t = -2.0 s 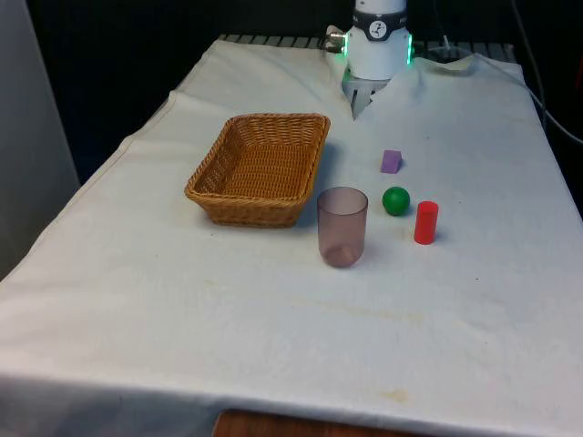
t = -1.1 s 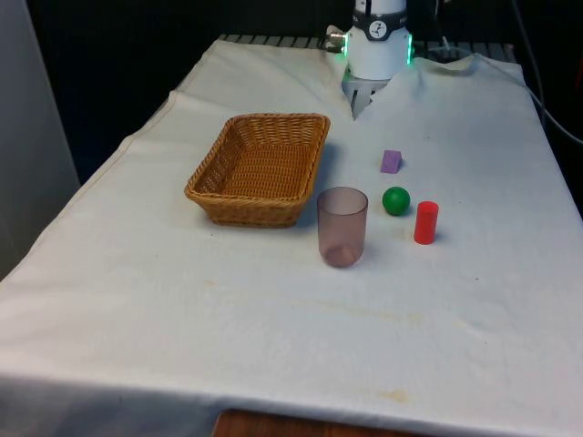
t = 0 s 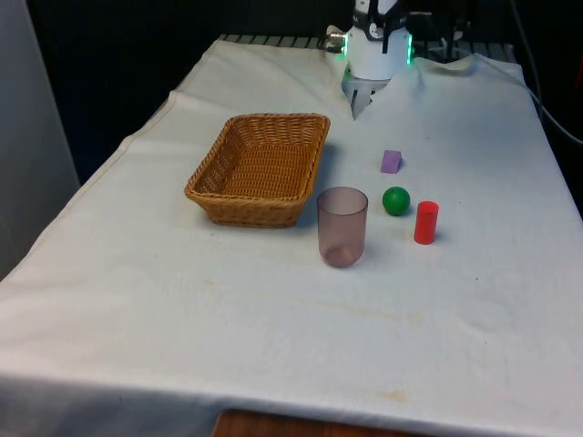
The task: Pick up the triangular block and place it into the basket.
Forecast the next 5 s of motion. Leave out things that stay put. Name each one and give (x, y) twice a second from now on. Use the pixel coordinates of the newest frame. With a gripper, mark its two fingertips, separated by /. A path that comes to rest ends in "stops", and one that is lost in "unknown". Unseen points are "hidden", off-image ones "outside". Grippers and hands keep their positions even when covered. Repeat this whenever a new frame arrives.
purple triangular block: (391, 161) (391, 161) (391, 161) (391, 161) (391, 161) (391, 161) (391, 161) (391, 161) (391, 161) (386, 161) (389, 145)
black two-finger gripper: (384, 53)/(449, 56) (389, 73)/(450, 76) (389, 92)/(446, 95) (379, 111)/(435, 114) (375, 123)/(430, 127) (370, 135)/(424, 139) (364, 145)/(417, 150) (363, 148)/(414, 155) (362, 151)/(413, 158) (376, 159)/(396, 162) (379, 143)/(400, 146)

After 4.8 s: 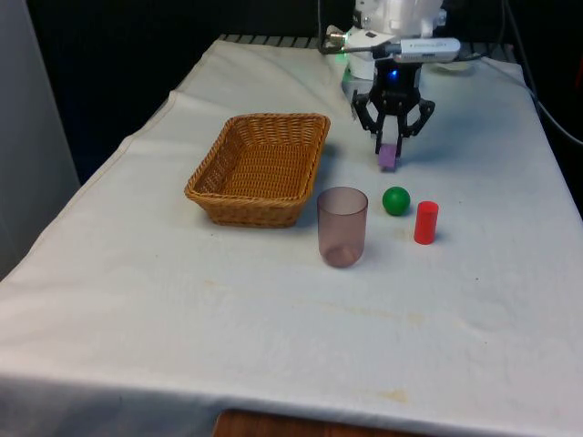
purple triangular block: (387, 156) (392, 130) (381, 118) (371, 106) (351, 104) (316, 117) (281, 130) (259, 141) (254, 151) (247, 161) (240, 167)
black two-finger gripper: (377, 153)/(398, 157) (381, 128)/(403, 131) (370, 117)/(392, 119) (359, 105)/(382, 107) (339, 103)/(362, 106) (306, 116)/(328, 120) (272, 128)/(293, 134) (250, 139)/(273, 146) (245, 148)/(276, 157) (239, 151)/(281, 162) (236, 141)/(289, 155)

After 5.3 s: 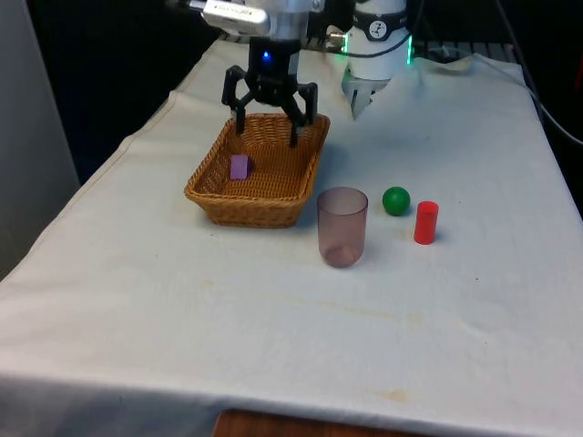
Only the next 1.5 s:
black two-finger gripper: (239, 134)/(292, 147) (244, 121)/(300, 132) (249, 108)/(307, 118) (253, 98)/(312, 106)

